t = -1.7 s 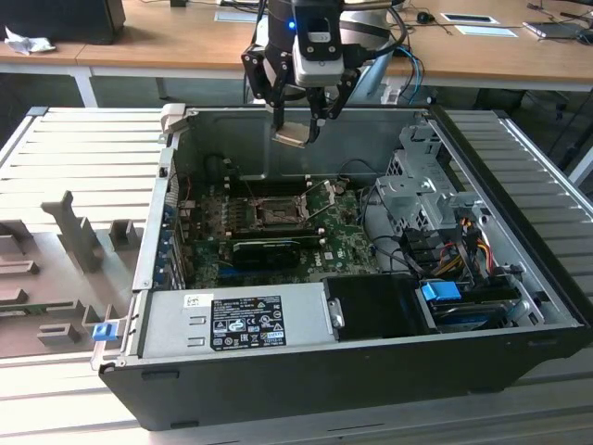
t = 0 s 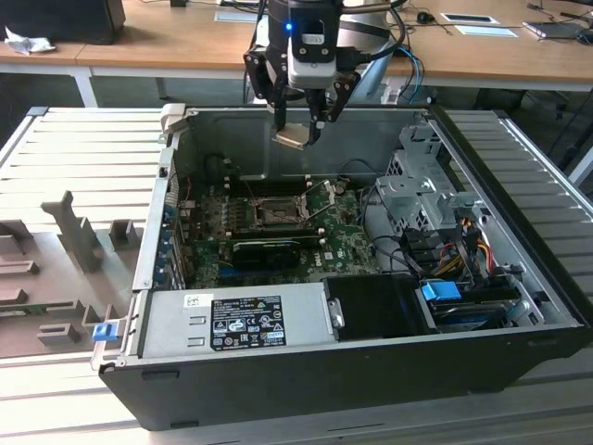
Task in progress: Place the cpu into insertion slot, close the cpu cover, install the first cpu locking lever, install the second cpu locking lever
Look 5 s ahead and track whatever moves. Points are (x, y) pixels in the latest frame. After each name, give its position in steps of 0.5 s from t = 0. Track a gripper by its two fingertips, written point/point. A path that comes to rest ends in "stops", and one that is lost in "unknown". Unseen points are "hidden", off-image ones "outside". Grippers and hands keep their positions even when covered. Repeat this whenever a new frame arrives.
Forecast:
gripper: (312, 148)/(283, 139) (313, 149)/(283, 139) (313, 151)/(284, 140) (313, 152)/(285, 140) (313, 156)/(287, 143) (313, 159)/(288, 145) (312, 160)/(289, 145) stops

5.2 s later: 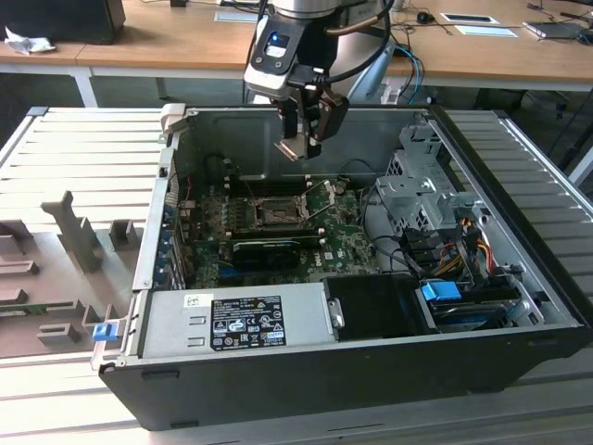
silver CPU chip: (296, 146) (296, 147) (296, 148) (296, 149) (296, 150) (296, 151) (296, 152) (296, 153) (296, 154) stops
gripper: (312, 164)/(292, 147) (311, 165)/(293, 147) (311, 166)/(293, 148) (311, 167)/(293, 150) (310, 169)/(293, 151) (310, 170)/(294, 152) (310, 171)/(294, 153) (309, 173)/(296, 154) stops

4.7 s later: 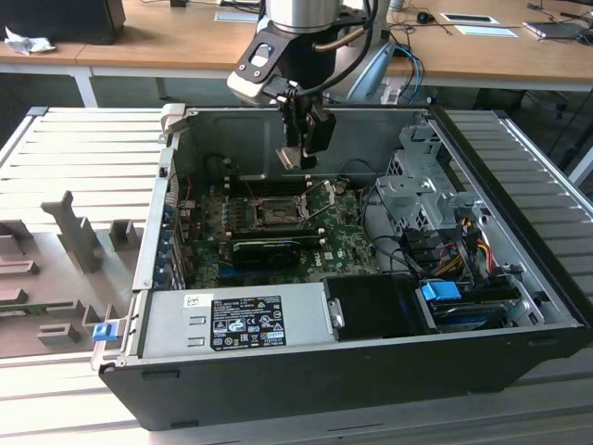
silver CPU chip: (296, 156) (296, 160) (296, 165) (296, 169) (296, 170) (296, 171) (296, 173) (296, 174) (296, 175) (295, 177) (293, 181)
gripper: (308, 176)/(296, 156) (306, 179)/(296, 160) (304, 187)/(298, 167) (304, 189)/(299, 169) (303, 191)/(298, 170) (303, 192)/(298, 171) (303, 193)/(298, 172) (303, 194)/(298, 173) (303, 195)/(298, 174) (301, 198)/(297, 177) (300, 202)/(295, 182)

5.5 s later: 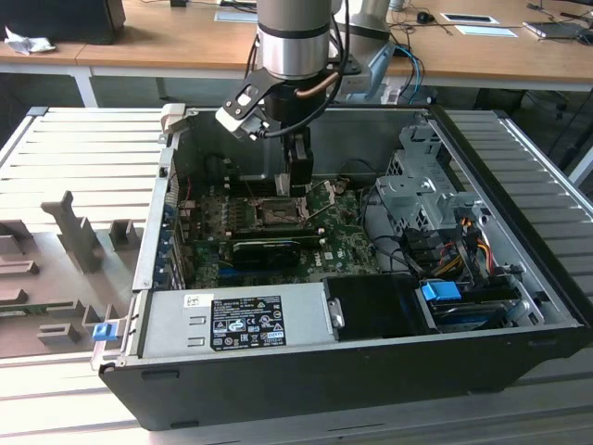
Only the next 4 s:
silver CPU chip: (292, 184) (292, 186) (291, 187) (290, 189) (289, 191) (288, 193) (288, 195) stops
gripper: (299, 204)/(295, 184) (299, 205)/(295, 185) (299, 207)/(295, 186) (299, 207)/(295, 187) (299, 208)/(294, 187) (296, 211)/(292, 191) (293, 217)/(289, 196) stops

